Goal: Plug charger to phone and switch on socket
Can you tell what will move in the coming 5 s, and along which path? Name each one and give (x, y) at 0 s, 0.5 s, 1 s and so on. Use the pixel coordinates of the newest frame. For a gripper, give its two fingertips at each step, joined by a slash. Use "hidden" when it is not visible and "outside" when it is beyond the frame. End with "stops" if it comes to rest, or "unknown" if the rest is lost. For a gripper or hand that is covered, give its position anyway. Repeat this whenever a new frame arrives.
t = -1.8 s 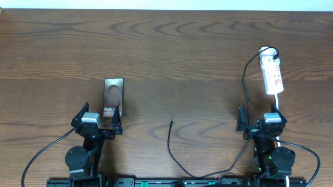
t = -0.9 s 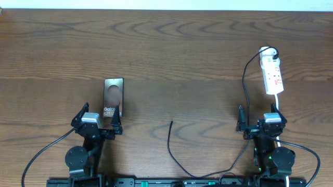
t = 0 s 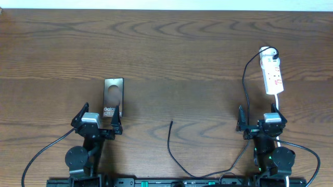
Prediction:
robot's left gripper: (90, 105)/(118, 107) (90, 105)/(118, 107) (88, 99)/(116, 101) (87, 77)/(113, 76) (90, 80)/(114, 76) (86, 83)/(112, 79) (96, 82)/(121, 81) (99, 87)/(123, 86) (102, 96)/(125, 95) stops

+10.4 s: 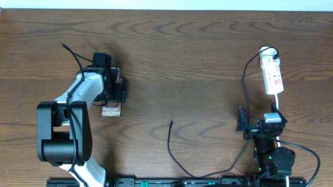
Galaxy smartphone: (112, 98) (112, 98) (112, 98) (112, 98) (112, 98) (112, 98) (113, 97) (114, 94) (124, 90) (141, 87) (144, 83)
robot's left gripper: (105, 97)/(123, 99) (105, 97)/(122, 98) (106, 97)/(122, 98) (106, 97)/(122, 98) (106, 97)/(122, 98) (106, 97)/(122, 99) (106, 96)/(122, 98) (107, 93)/(123, 94) (114, 88)/(130, 87) (137, 91)/(147, 82) (143, 88)/(146, 72)

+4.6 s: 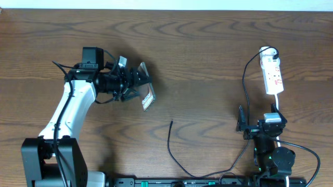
Galaxy smartphone: (145, 86) (144, 82) (141, 82) (141, 81) (140, 79) (140, 79) (140, 79) (140, 79) (140, 79) (139, 80) (138, 82)
robot's left gripper: (141, 90)/(150, 80) (143, 88)/(144, 70) (140, 86)/(139, 66) (140, 86)/(138, 66) (140, 86)/(138, 66) (140, 86)/(138, 66) (140, 86)/(138, 66) (140, 86)/(138, 66) (140, 86)/(138, 66) (139, 86)/(138, 66) (136, 87)/(136, 69)
robot's right gripper: (241, 107)/(270, 105) (241, 107)/(270, 105) (241, 107)/(270, 105) (241, 107)/(270, 105) (241, 107)/(270, 105) (241, 107)/(270, 105) (238, 106)/(267, 101) (232, 108)/(259, 102) (228, 95)/(253, 87) (211, 76)/(219, 64) (194, 70)/(201, 72)

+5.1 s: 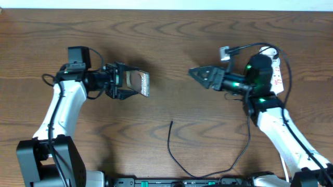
Galaxy smartphone: (137, 82) (141, 87) (144, 91) (151, 94) (156, 95) (156, 95) (160, 89) (171, 67) (165, 57) (154, 61) (149, 65)
robot's left gripper: (137, 89)/(139, 70) (140, 94)/(145, 77) (138, 97)/(143, 80) (146, 100)/(151, 83) (153, 102)/(158, 84) (152, 102)/(158, 82) (147, 99)/(155, 77) (135, 71)/(140, 51) (135, 58)/(138, 42) (141, 58)/(143, 43) (140, 55)/(141, 44)
robot's right gripper: (188, 72)/(196, 74) (164, 87)/(175, 90) (149, 96)/(160, 96) (149, 95)/(158, 95) (154, 94)/(156, 94) (156, 94)/(156, 94) (160, 88)/(160, 88) (176, 66)/(176, 66) (171, 54)/(171, 55) (156, 63)/(156, 63) (150, 67)/(150, 68)

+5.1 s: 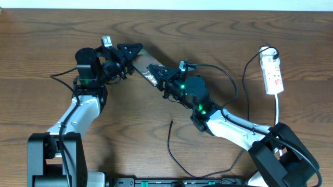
Galaxy smartphone: (148, 66) (148, 66) (148, 66) (126, 64) (102, 68) (101, 76) stops
robot's left gripper: (140, 54)/(141, 45) (141, 50)/(141, 50) (140, 50)/(140, 49) (116, 47)/(116, 47) (91, 53)/(91, 52) (95, 58)/(95, 58) stops
robot's right gripper: (150, 67)/(150, 67) (149, 67)/(149, 67) (150, 58)/(148, 74) (153, 54)/(155, 68) (162, 64)/(170, 75) (164, 77)/(183, 89) (157, 98)/(175, 107) (160, 123)/(175, 129) (163, 129)/(173, 133) (167, 130)/(168, 131) (167, 128)/(170, 130)

